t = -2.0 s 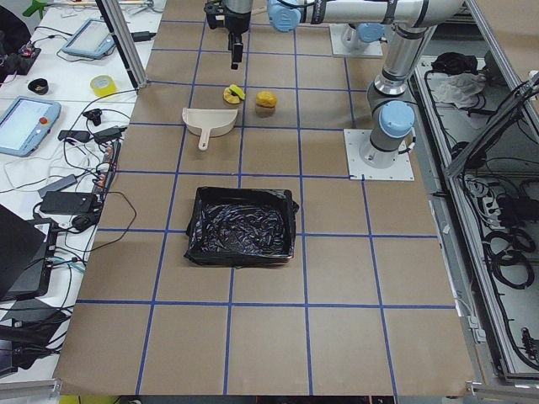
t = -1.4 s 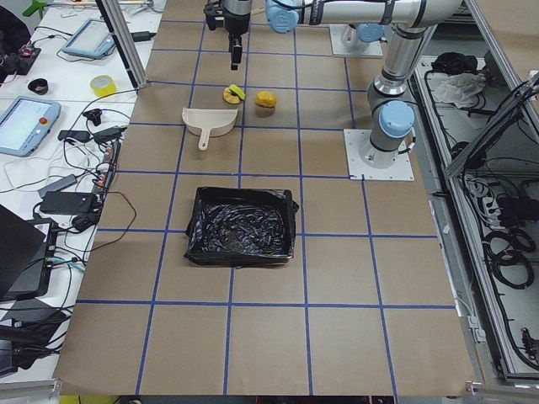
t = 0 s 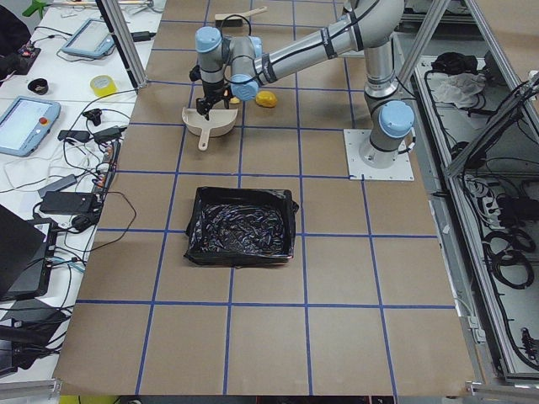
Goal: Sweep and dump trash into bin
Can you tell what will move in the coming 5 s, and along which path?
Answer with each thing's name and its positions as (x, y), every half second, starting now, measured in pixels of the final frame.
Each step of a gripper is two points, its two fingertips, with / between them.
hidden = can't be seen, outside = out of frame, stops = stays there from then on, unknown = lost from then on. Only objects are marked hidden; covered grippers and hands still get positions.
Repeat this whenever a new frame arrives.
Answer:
beige hand brush with black bristles: (237, 18) (237, 18) (237, 18) (237, 18) (237, 18) (237, 18) (237, 18) (237, 18) (236, 18) (235, 22) (237, 38)
robot's left gripper: (208, 120)/(226, 110) (195, 133)/(218, 130) (195, 138)/(216, 138) (195, 138)/(214, 139) (198, 143)/(215, 143) (203, 144)/(211, 144) (204, 143)/(210, 143) (207, 142)/(210, 142) (207, 140)/(209, 140) (205, 140)/(213, 140) (202, 139)/(218, 139)
robot's right gripper: outside outside (263, 10)/(262, 0) (263, 16)/(262, 8) (263, 16)/(262, 8) (260, 15)/(260, 8) (260, 17)/(259, 10) (259, 16)/(259, 12) (260, 16)/(260, 13) (254, 21)/(255, 18) (255, 40)/(257, 37)

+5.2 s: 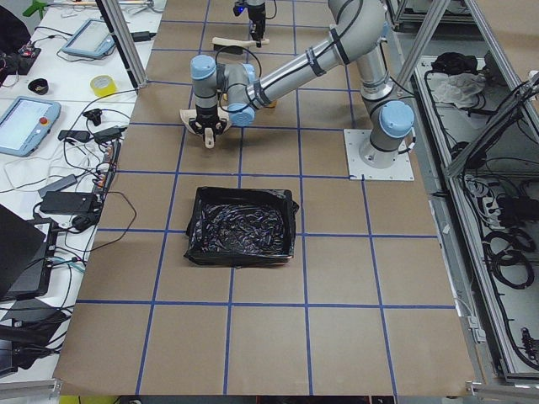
beige dustpan: (208, 123) (210, 123) (212, 122) (213, 122) (213, 122) (213, 122) (213, 122) (212, 120) (213, 119) (217, 120) (222, 121)
beige hand brush with black bristles: (237, 45) hidden hidden hidden hidden hidden hidden hidden hidden hidden (287, 57)
curved bread piece: hidden hidden hidden hidden (221, 108) hidden hidden hidden (203, 113) (205, 115) (207, 118)
robot's left gripper: (205, 140)/(215, 140) (206, 139)/(214, 139) (208, 138)/(216, 138) (206, 137)/(214, 138) (206, 137)/(214, 138) (206, 137)/(214, 137) (206, 137)/(214, 137) (206, 136)/(214, 137) (207, 136)/(215, 136) (208, 140)/(216, 138) (217, 143)/(225, 142)
robot's right gripper: (259, 48)/(261, 45) (271, 65)/(274, 62) (279, 75)/(281, 73) (276, 83)/(279, 81) (260, 96)/(264, 93) (249, 102)/(253, 100) (250, 107)/(254, 105) (259, 101)/(263, 99) (269, 88)/(274, 86) (278, 76)/(282, 72) (300, 66)/(304, 62)

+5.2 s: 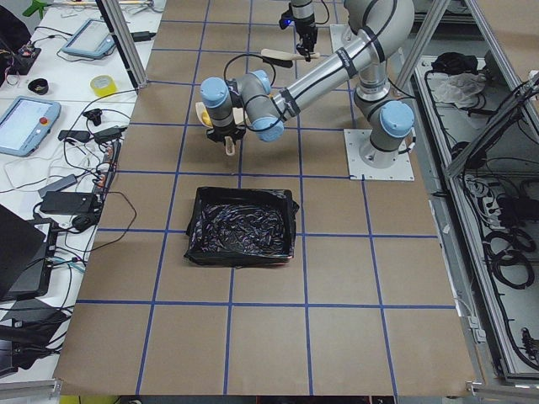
beige dustpan: (223, 121) (237, 122) (250, 123) (264, 124) (265, 125) (264, 125) (263, 125) (262, 124) (260, 123) (259, 122) (253, 119)
beige hand brush with black bristles: (287, 57) hidden hidden hidden hidden (270, 93) (257, 104) (257, 101) (259, 94) (261, 88) (254, 69)
curved bread piece: (208, 119) (222, 119) (236, 119) (251, 119) (250, 119) (248, 119) (246, 117) (245, 117) (244, 117) (244, 117) (237, 115)
robot's left gripper: (226, 144)/(234, 143) (252, 146)/(260, 146) (262, 143)/(270, 144) (258, 139)/(266, 140) (257, 141)/(264, 143) (256, 142)/(264, 143) (256, 141)/(264, 142) (253, 140)/(261, 141) stops
robot's right gripper: (308, 63)/(311, 59) (314, 69)/(317, 66) (314, 79)/(316, 75) (308, 84)/(310, 81) (304, 90)/(305, 86) (294, 97)/(296, 94) (281, 112)/(284, 109) (279, 117)/(282, 114) (283, 107)/(286, 104) (285, 101)/(288, 97) (280, 80)/(283, 76)

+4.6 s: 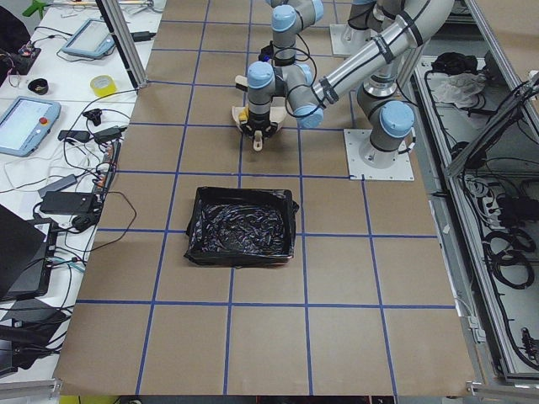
beige dustpan: (259, 122) (251, 118) (253, 148) (256, 183) (259, 217) (260, 240) (239, 233) (215, 214) (192, 195) (188, 164) (191, 144)
beige hand brush with black bristles: (262, 86) (251, 63) (240, 43) (229, 23) (219, 5) (221, 3) (224, 7) (227, 11) (230, 16) (233, 19) (236, 20)
orange-yellow potato-shaped lump: (250, 114) (243, 109) (243, 138) (244, 172) (245, 203) hidden hidden hidden (267, 219) stops
small yellow sponge: hidden hidden hidden hidden hidden (257, 242) (245, 243) (242, 247) (240, 250) stops
curved bread piece: (243, 117) (235, 115) (234, 145) (234, 180) (235, 214) (241, 231) (228, 227) (222, 223) (216, 219) stops
robot's left gripper: (254, 141)/(262, 142) (247, 141)/(255, 141) (226, 148)/(235, 148) (232, 190)/(243, 190) (263, 244)/(275, 243) (255, 261)/(268, 261) (216, 245)/(228, 249) (196, 208)/(208, 211) (160, 183)/(169, 190) (151, 162)/(160, 170) (174, 163)/(183, 167)
robot's right gripper: (284, 97)/(287, 94) (277, 72)/(279, 67) (260, 45)/(262, 41) (248, 24)/(250, 20) (244, 5)/(245, 2) (245, 2)/outside (248, 10)/(249, 7) (251, 15)/(252, 12) stops

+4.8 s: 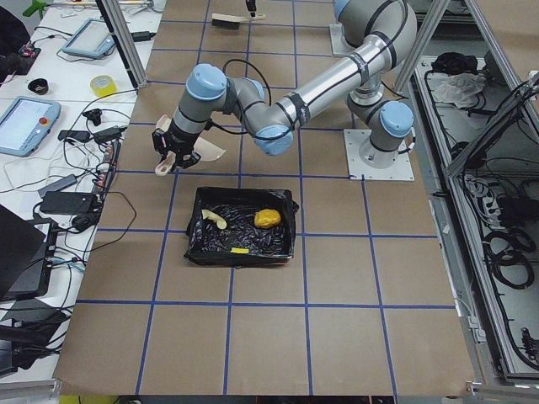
beige dustpan: (187, 146) (195, 142) (202, 138) (208, 132) stops
robot's left gripper: (163, 163)/(172, 169) (185, 162)/(194, 164) (196, 158)/(204, 158) (199, 148)/(207, 148) (198, 146)/(209, 146) (197, 123)/(221, 120) (223, 99)/(245, 90) (245, 93)/(256, 77) (252, 89)/(253, 71) (252, 83)/(251, 67) (252, 79)/(252, 62)
robot's right gripper: (254, 18)/(255, 13) (252, 16)/(254, 8) outside outside outside outside outside stops

